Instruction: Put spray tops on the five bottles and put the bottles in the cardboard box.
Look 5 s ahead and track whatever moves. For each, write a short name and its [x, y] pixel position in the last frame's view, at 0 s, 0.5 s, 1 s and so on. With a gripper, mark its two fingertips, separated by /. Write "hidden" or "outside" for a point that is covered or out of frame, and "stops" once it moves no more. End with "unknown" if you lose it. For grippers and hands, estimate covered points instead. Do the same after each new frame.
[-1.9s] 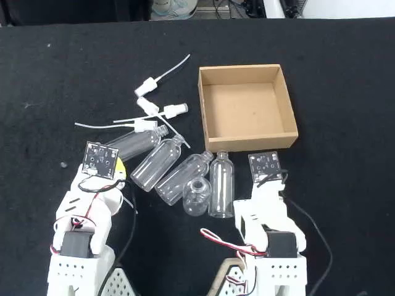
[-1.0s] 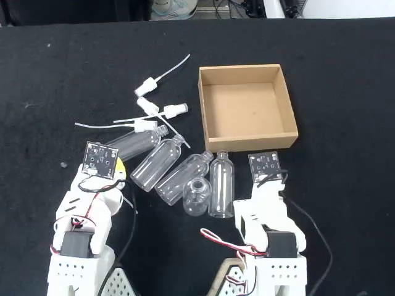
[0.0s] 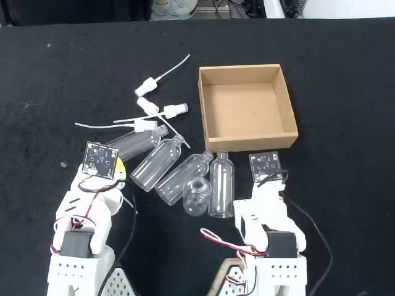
clear plastic bottle: [197, 196] [197, 196] [197, 196] [197, 196] [197, 196] [195, 195] [192, 194] [177, 192] [178, 191] [184, 192] [190, 193]
clear plastic bottle: [183, 178] [183, 178] [183, 178] [183, 178] [183, 178] [182, 177] [181, 175] [176, 172] stops
right gripper: [260, 180]/[267, 179] [267, 164]/[275, 162] [260, 159]/[275, 152] [209, 194]/[242, 163] [186, 205]/[222, 165] [186, 201]/[219, 167] [191, 195]/[220, 170] [189, 195]/[218, 168] [185, 192]/[215, 166] [182, 187]/[213, 165] [179, 182]/[210, 163]

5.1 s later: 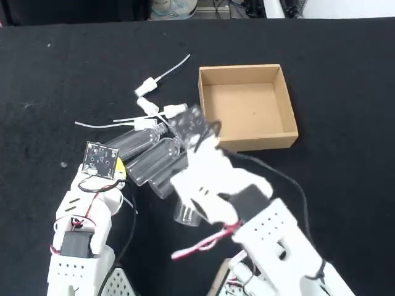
clear plastic bottle: [191, 193] [190, 192] [191, 197] [196, 205] [196, 207] [198, 209] [201, 212] [202, 208] [202, 209] [222, 193] [263, 181]
clear plastic bottle: [154, 160] [154, 160] [152, 158] [153, 159] [153, 160] [153, 160] [153, 160] [153, 160] [152, 160] [148, 155] [149, 155]
clear plastic bottle: hidden [220, 186] [219, 186] hidden hidden [231, 187] [231, 187] hidden [231, 187] hidden [218, 187]
right gripper: [178, 181]/[209, 162] [180, 193]/[211, 178] [177, 197]/[209, 184] [179, 202]/[210, 191] [178, 202]/[211, 191] [179, 200]/[215, 191] [184, 204]/[216, 193] [185, 208]/[214, 196] [184, 207]/[213, 196] [206, 192]/[232, 180] [249, 181]/[274, 170]

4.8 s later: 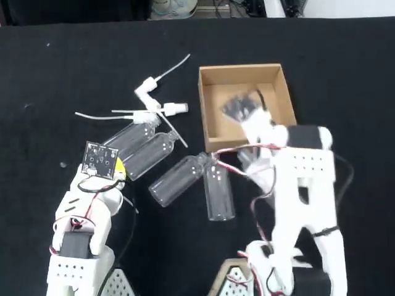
clear plastic bottle: [259, 175] [269, 191] [276, 202] [276, 194] [276, 186] [246, 178] [228, 173] [228, 172] [221, 166] [208, 163] [207, 167]
left gripper: [117, 157]/[109, 156] [117, 157]/[109, 156] [117, 157]/[109, 156] [117, 157]/[109, 156] [117, 157]/[109, 156] [117, 157]/[109, 156] [115, 158]/[107, 157] [99, 157]/[89, 159] [56, 146]/[37, 156] [97, 152]/[66, 156] [102, 152]/[75, 158]
right gripper: [245, 175]/[270, 163] [255, 191]/[280, 180] [262, 202]/[288, 191] [262, 194]/[288, 183] [261, 186]/[287, 175] [230, 177]/[256, 165] [212, 172]/[238, 159] [212, 171]/[238, 158] [206, 165]/[232, 153] [193, 164]/[219, 150] [192, 168]/[218, 154]

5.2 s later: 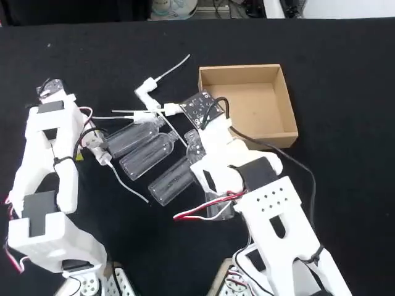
clear plastic bottle: [207, 168] [207, 168] [203, 171] [151, 195] [137, 198] [133, 195] [118, 190] [100, 188] [100, 189] [105, 190] [103, 184]
white spray top: [113, 168] [110, 173] [77, 182] hidden [37, 189] stops
left gripper: [104, 152]/[79, 159] [98, 157]/[84, 170] [85, 151]/[73, 158] [43, 170]/[32, 174] [50, 178]/[39, 182] [51, 181]/[40, 184] stops
right gripper: [191, 170]/[217, 155] [191, 170]/[217, 155] [187, 173]/[213, 158] [139, 202]/[160, 181] [126, 208]/[145, 185] [121, 205]/[140, 182] [105, 201]/[124, 178] [89, 200]/[105, 176] [89, 201]/[107, 177] [93, 201]/[111, 177] [98, 200]/[118, 174]

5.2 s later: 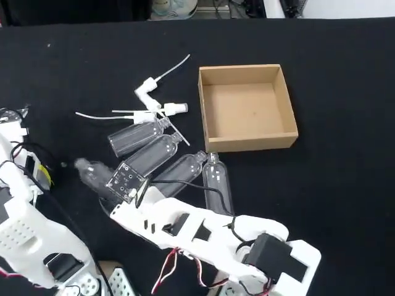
clear plastic bottle: [100, 179] [96, 181] [93, 183] [92, 185] [101, 192] [130, 215] [130, 217] [130, 220] [130, 223] [130, 223] [126, 218]
white spray top: [36, 192] [32, 192] [27, 193] [25, 193] [23, 194] [24, 194] [26, 193] [28, 192] [31, 191] [34, 188] [36, 186]
left gripper: [51, 183]/[39, 186] [42, 188]/[31, 188] [34, 192]/[23, 190] [28, 195]/[18, 190] [25, 198]/[15, 189] [25, 198]/[16, 189] [29, 196]/[19, 188] [33, 195]/[23, 188] [34, 188]/[25, 183] [44, 181]/[34, 180] [52, 181]/[41, 182]
right gripper: [99, 199]/[120, 172] [89, 196]/[110, 169] [79, 194]/[99, 166] [78, 194]/[96, 169] [90, 201]/[105, 179] [117, 223]/[132, 202] [117, 225]/[132, 204] [117, 228]/[133, 207] [117, 231]/[133, 209] [117, 231]/[132, 209] [113, 226]/[129, 205]

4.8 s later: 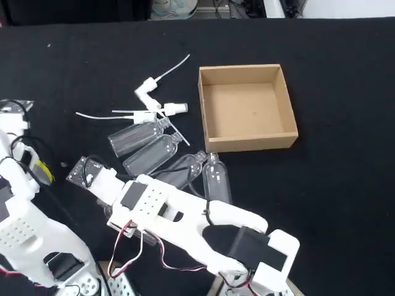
clear plastic bottle: [130, 223] [120, 212] [138, 168] [128, 163] [127, 163] [127, 163] [127, 163] [127, 163] [127, 163] [129, 163] [225, 135]
white spray top: [36, 186] hidden [22, 182] [45, 151] [60, 102] [78, 83] [92, 101] [108, 130] [116, 144] [119, 144] [228, 105]
left gripper: [53, 179]/[41, 180] [51, 183]/[39, 185] [33, 160]/[20, 162] [44, 112]/[30, 116] [59, 66]/[39, 74] [81, 52]/[59, 61] [98, 74]/[77, 80] [119, 99]/[91, 105] [116, 94]/[80, 102] [111, 101]/[76, 108] [97, 90]/[60, 99]
right gripper: [117, 231]/[132, 209] [108, 220]/[124, 198] [126, 176]/[147, 155] [113, 172]/[135, 150] [111, 171]/[133, 149] [111, 171]/[133, 149] [111, 171]/[133, 149] [111, 171]/[133, 149] [111, 171]/[133, 149] [112, 172]/[135, 149] [208, 130]/[238, 123]

